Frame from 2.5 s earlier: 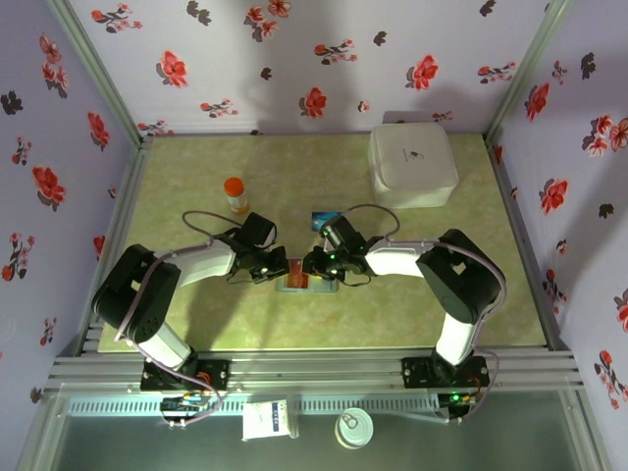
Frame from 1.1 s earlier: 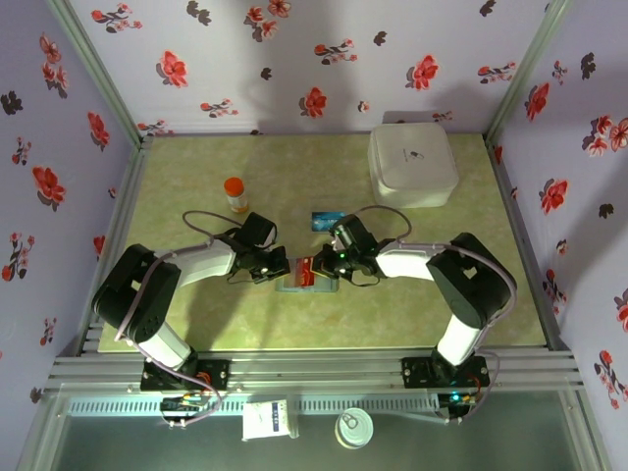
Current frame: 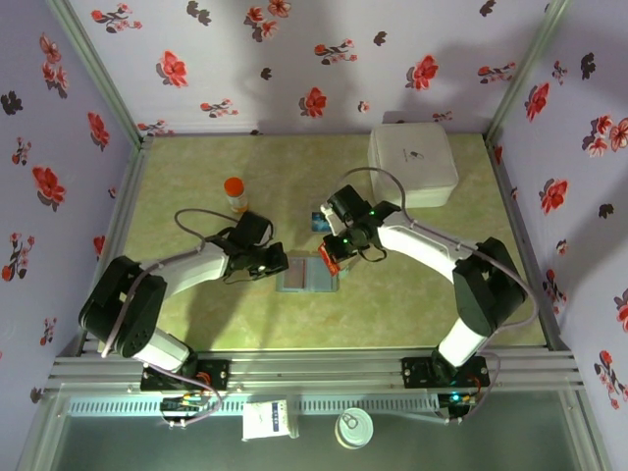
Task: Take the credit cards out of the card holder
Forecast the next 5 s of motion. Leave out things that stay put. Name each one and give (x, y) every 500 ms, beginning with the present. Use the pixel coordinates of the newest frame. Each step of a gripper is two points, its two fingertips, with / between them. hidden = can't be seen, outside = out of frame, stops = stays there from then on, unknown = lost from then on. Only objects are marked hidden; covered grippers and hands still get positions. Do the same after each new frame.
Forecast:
red credit card: (329, 259) (332, 256) (332, 227) (332, 201) (328, 199) (328, 202) (327, 203) stops
robot's left gripper: (286, 263)/(286, 263) (282, 266)/(282, 265) (273, 264)/(273, 263) (270, 268)/(270, 268) (267, 271)/(268, 270) (267, 272)/(268, 272) (267, 272)/(268, 272) (267, 272)/(268, 272) (267, 272)/(268, 271) (272, 267)/(273, 267) (276, 267)/(278, 266)
robot's right gripper: (331, 254)/(331, 254) (331, 252)/(331, 252) (330, 224)/(330, 224) (331, 198)/(331, 198) (326, 194)/(326, 193) (327, 202)/(328, 202) (326, 188)/(328, 184) (326, 196)/(328, 191) (326, 187)/(328, 181) (318, 206)/(322, 203) (306, 242)/(307, 242)

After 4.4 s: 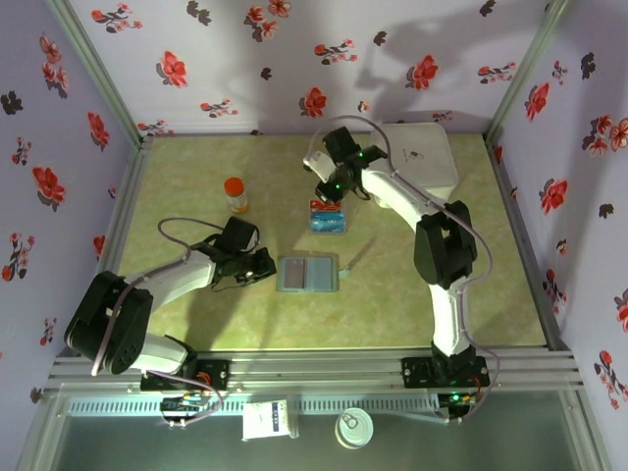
robot's left gripper: (271, 268)/(273, 267) (275, 267)/(277, 266) (279, 269)/(280, 268) (278, 272)/(279, 272) (278, 272)/(279, 272) (279, 272)/(279, 272) (279, 272)/(279, 272) (279, 272)/(279, 272) (277, 269)/(277, 269) (279, 263)/(284, 260) (288, 266)/(295, 262)
robot's right gripper: (321, 197)/(325, 192) (310, 235)/(312, 234) (304, 254)/(304, 254) (297, 262)/(301, 263) (297, 272)/(302, 273) (296, 273)/(300, 274) (297, 271)/(301, 272) (302, 272)/(307, 273) stops

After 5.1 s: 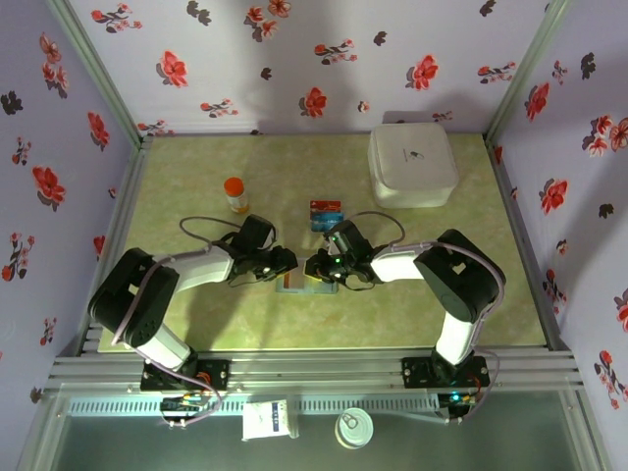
robot's left gripper: (289, 266)/(296, 262) (292, 266)/(296, 264) (299, 259)/(304, 257) (315, 259)/(319, 258) (328, 260)/(333, 258) (329, 255)/(335, 253) (305, 256)/(310, 254) (283, 264)/(287, 262) (281, 268)/(283, 267) stops
robot's right gripper: (305, 272)/(308, 274) (305, 272)/(308, 274) (311, 267)/(314, 268) (335, 256)/(341, 258) (348, 261)/(354, 263) (347, 264)/(353, 266) (325, 267)/(331, 269) (303, 267)/(309, 268) (298, 267)/(304, 268) stops

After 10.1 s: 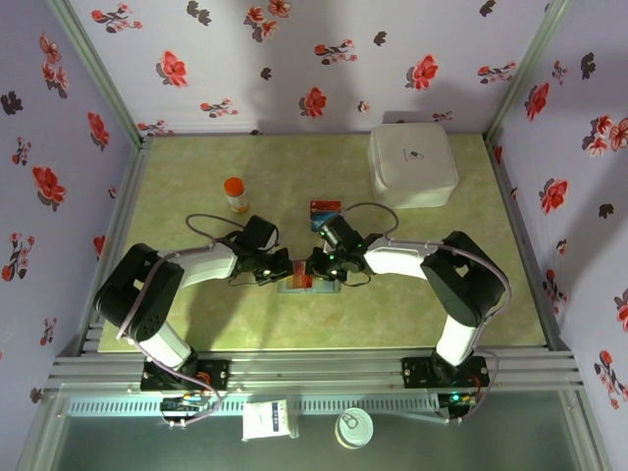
red credit card: (303, 275) (308, 273) (316, 270) (324, 264) (335, 254) (341, 248) (337, 228) (332, 205) (330, 198) (328, 203) (326, 206)
robot's left gripper: (292, 270)/(292, 270) (292, 270)/(292, 270) (292, 270)/(292, 270) (290, 267)/(292, 266) (290, 264)/(291, 263) (283, 265)/(285, 265) (278, 269)/(279, 268) (276, 269)/(278, 268) stops
robot's right gripper: (307, 273)/(311, 274) (311, 273)/(313, 273) (322, 271)/(322, 271) (327, 262)/(327, 262) (338, 249)/(338, 249) (341, 247)/(341, 247) (338, 224)/(338, 224) (335, 201)/(335, 201) (331, 192)/(331, 192) (331, 199)/(331, 196) (330, 201)/(332, 197)

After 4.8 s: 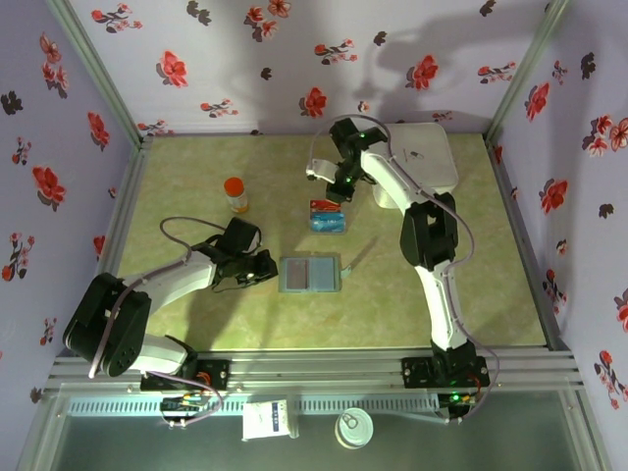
robot's left gripper: (272, 270)/(274, 269) (273, 271)/(275, 270) (277, 268)/(279, 267) (279, 270)/(280, 270) (281, 270)/(281, 270) (280, 272)/(280, 272) (279, 273)/(279, 273) (277, 272)/(277, 272) (284, 263)/(285, 263) (291, 268)/(296, 266) (292, 268)/(300, 264)
robot's right gripper: (330, 200)/(331, 197) (329, 200)/(332, 197) (322, 230)/(324, 230) (303, 257)/(306, 258) (297, 270)/(300, 271) (300, 277)/(304, 277) (305, 277)/(309, 277) stops

